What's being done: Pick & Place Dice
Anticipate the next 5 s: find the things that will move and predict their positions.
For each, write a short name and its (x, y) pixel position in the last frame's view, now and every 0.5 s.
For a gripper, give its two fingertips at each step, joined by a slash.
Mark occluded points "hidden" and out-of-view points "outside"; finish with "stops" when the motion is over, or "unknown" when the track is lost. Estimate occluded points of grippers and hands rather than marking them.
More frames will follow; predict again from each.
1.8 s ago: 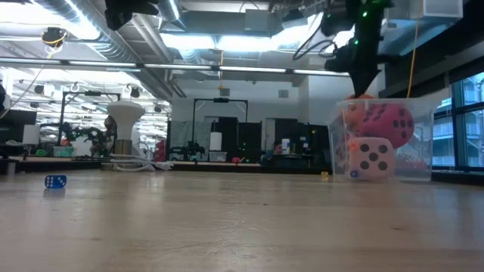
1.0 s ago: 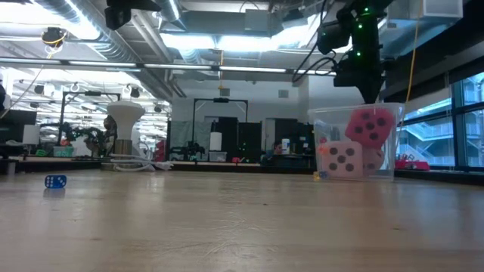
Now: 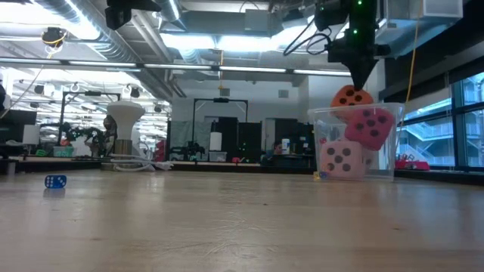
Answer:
large orange die: (352, 104) (350, 111) (347, 117) (346, 121) (346, 121) (346, 121) (346, 121) (348, 121) (358, 120) (364, 120) (364, 120)
clear plastic bin: (355, 142) (355, 142) (355, 142) (355, 142) (355, 142) (355, 142) (355, 142) (358, 142) (376, 143) (386, 143) (386, 143)
large magenta die: (369, 128) (369, 129) (369, 129) (369, 129) (369, 129) (369, 129) (369, 129) (372, 129) (386, 129) (394, 129) (394, 129)
large pale pink die: (341, 159) (341, 159) (341, 159) (341, 159) (341, 159) (341, 159) (341, 159) (344, 160) (361, 160) (371, 160) (371, 160)
large pink die: (356, 155) (356, 155) (355, 154) (355, 154) (355, 154) (355, 154) (355, 154) (356, 154) (363, 154) (367, 154) (367, 154)
small blue die: (323, 175) (323, 175) (323, 175) (323, 175) (323, 175) (323, 175) (323, 175) (326, 175) (344, 176) (354, 176) (354, 176)
small orange die: (330, 167) (329, 167) (329, 168) (329, 168) (329, 168) (329, 168) (329, 168) (332, 168) (349, 169) (359, 170) (359, 170)
robot's right gripper: (358, 89)/(359, 89) (356, 91)/(358, 90) (348, 91)/(356, 90) (329, 81)/(331, 82) (307, 99)/(307, 99) (308, 108)/(308, 108) (331, 108)/(331, 108) (301, 108)/(301, 108) (315, 117)/(315, 117) (330, 113)/(330, 113) (318, 112)/(318, 112)

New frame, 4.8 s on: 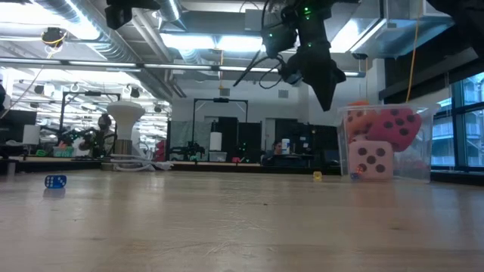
robot's right gripper: (327, 111)/(327, 111) (306, 121)/(307, 121) (308, 150)/(310, 149) (306, 153)/(310, 152) (307, 153)/(314, 154) (313, 161)/(320, 162) (314, 167)/(321, 169) (312, 163)/(321, 167) (313, 164)/(322, 168) (311, 168)/(321, 172) (309, 169)/(319, 173)

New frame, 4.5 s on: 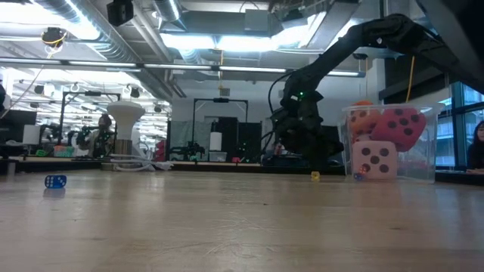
small yellow die: (315, 175) (315, 175) (314, 175) (314, 175) (314, 175) (312, 175) (310, 173) (313, 164) (307, 151) (290, 95) (313, 65)
robot's right gripper: (311, 168)/(321, 172) (309, 169)/(319, 173) (312, 170)/(315, 172) (309, 170)/(318, 172) (311, 175)/(317, 177) (310, 175)/(316, 177) (310, 173)/(313, 174) (312, 163)/(315, 164) (308, 150)/(310, 152) (279, 91)/(281, 94) (304, 58)/(305, 60)

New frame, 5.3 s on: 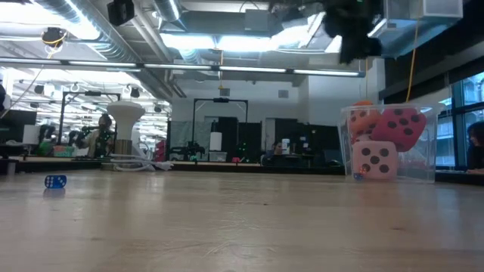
small yellow die: (343, 60) (368, 99) hidden hidden hidden hidden hidden hidden hidden hidden hidden
robot's left gripper: outside outside (162, 0)/outside (163, 2)/outside (110, 68)/(107, 62) (100, 97)/(83, 85) (77, 120)/(57, 109) (82, 138)/(57, 135) (79, 162)/(46, 161) (67, 173)/(33, 174) (64, 173)/(39, 175)
robot's right gripper: (338, 63)/(340, 65) (367, 97)/(369, 99) (362, 107)/(371, 109) (369, 102)/(382, 105) (366, 50)/(378, 57) (367, 44)/(377, 52) stops

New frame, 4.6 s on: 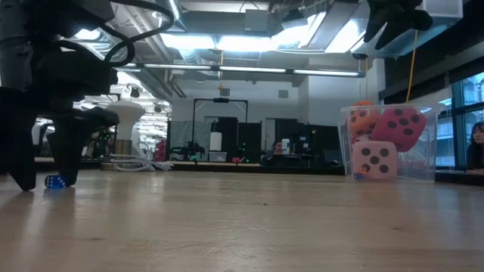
small blue die: (55, 181) (53, 182) (50, 182) (110, 83) hidden hidden hidden hidden hidden hidden hidden
robot's left gripper: (65, 174)/(30, 175) (62, 174)/(41, 175) (56, 173)/(55, 173) (146, 78)/(146, 78) outside outside outside outside outside outside outside
robot's right gripper: (366, 42)/(376, 50) (363, 41)/(374, 48) (359, 46)/(370, 53) (355, 36)/(362, 45) outside outside outside outside outside outside outside

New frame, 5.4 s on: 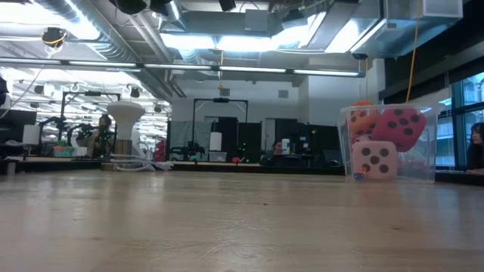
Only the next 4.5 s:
small blue die: hidden hidden (355, 37) (365, 81) (370, 99) (370, 100) (363, 118) (354, 141) stops
robot's left gripper: outside outside outside outside outside outside outside outside outside (114, 5)/(113, 0)
robot's right gripper: outside outside (351, 35)/(354, 37) (372, 80)/(375, 81) (368, 102)/(371, 102) (369, 102)/(371, 103) (362, 103)/(378, 107) (360, 77)/(376, 87) (389, 23)/(403, 39) (366, 34)/(374, 55)

